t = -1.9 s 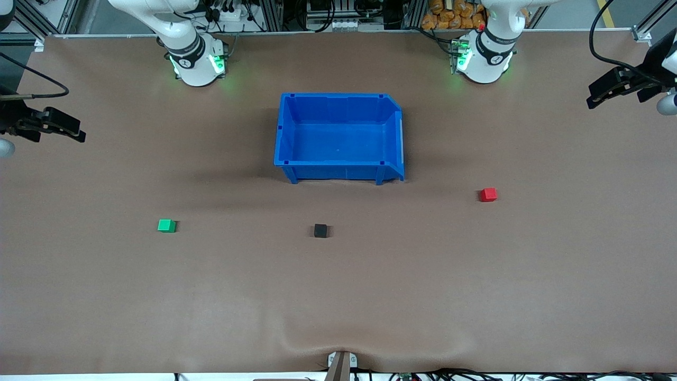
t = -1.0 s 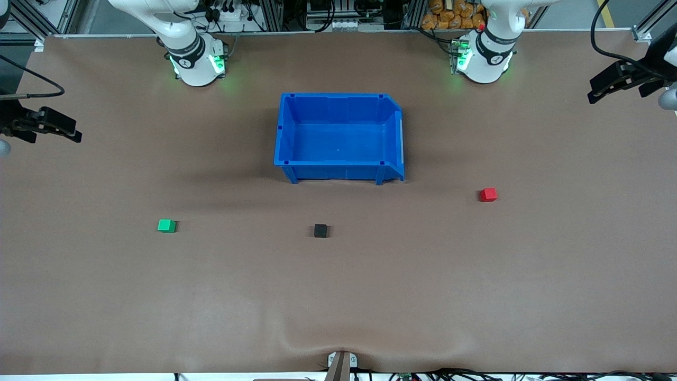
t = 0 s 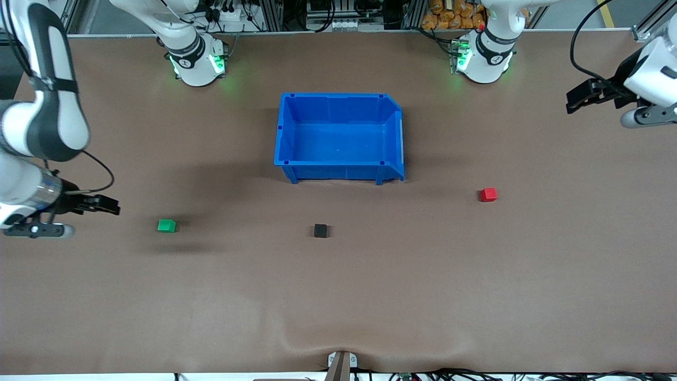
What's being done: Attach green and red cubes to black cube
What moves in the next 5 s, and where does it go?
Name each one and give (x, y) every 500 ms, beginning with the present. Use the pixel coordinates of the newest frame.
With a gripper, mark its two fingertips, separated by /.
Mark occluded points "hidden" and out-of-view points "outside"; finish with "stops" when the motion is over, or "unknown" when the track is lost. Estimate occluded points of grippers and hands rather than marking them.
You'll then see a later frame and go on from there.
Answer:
red cube: (488, 195) (488, 195) (488, 195) (488, 195) (488, 195) (488, 195) (485, 198) (479, 204) (462, 223) (435, 243) (399, 246)
robot's left gripper: (573, 112)/(618, 106) (550, 131)/(590, 127) (528, 156)/(563, 152) (508, 182)/(538, 177) (484, 193)/(511, 189) (482, 197)/(504, 194) (483, 200)/(496, 198) (479, 210)/(489, 205) (462, 228)/(469, 219) (435, 250)/(440, 239) (400, 252)/(402, 240)
robot's right gripper: (82, 209)/(115, 210) (121, 221)/(151, 220) (141, 229)/(170, 228) (151, 225)/(178, 223) (157, 225)/(173, 225) (154, 232)/(166, 229) (165, 246)/(174, 235) (226, 255)/(229, 242) (278, 249)/(279, 237) (294, 241)/(295, 230) (306, 237)/(307, 225)

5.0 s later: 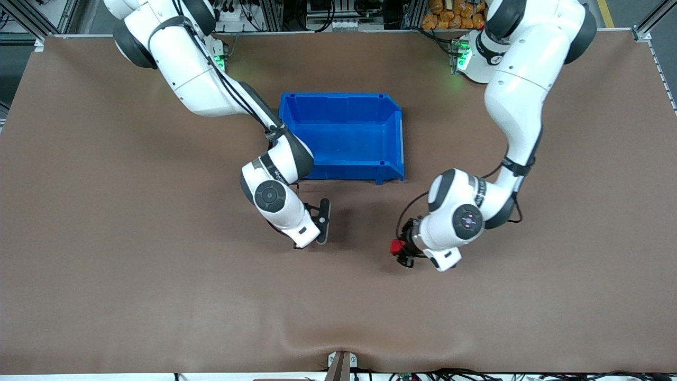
red cube: (397, 247) (371, 237) (353, 231) (345, 229) (338, 227) stops
robot's left gripper: (398, 252)/(400, 240) (366, 239)/(367, 228) (351, 236)/(351, 224) (340, 231)/(340, 220) (339, 231)/(338, 220) (337, 234)/(337, 221) (338, 244)/(337, 218) (347, 246)/(352, 218) (397, 228)/(412, 198) (460, 189)/(488, 164) (520, 156)/(559, 140)
robot's right gripper: (306, 236)/(308, 225) (311, 236)/(313, 217) (301, 239)/(305, 210) (248, 246)/(260, 214) (151, 240)/(180, 213) (72, 188)/(113, 172) (50, 132)/(96, 129) (39, 117)/(85, 115) (39, 117)/(84, 115) (46, 129)/(89, 128) (45, 128)/(88, 127)

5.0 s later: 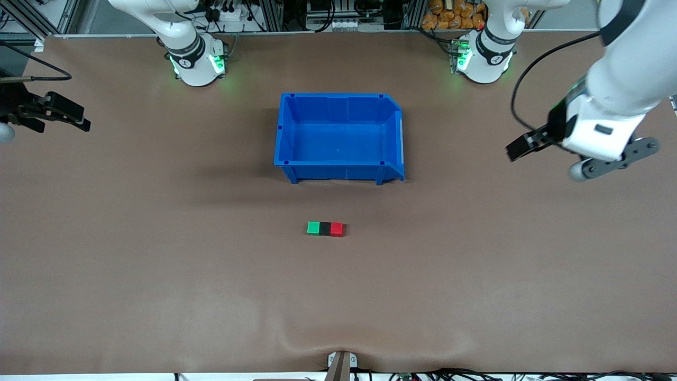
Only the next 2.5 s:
robot's left gripper: (515, 159)/(554, 142) (548, 127)/(592, 116) (579, 107)/(623, 94) stops

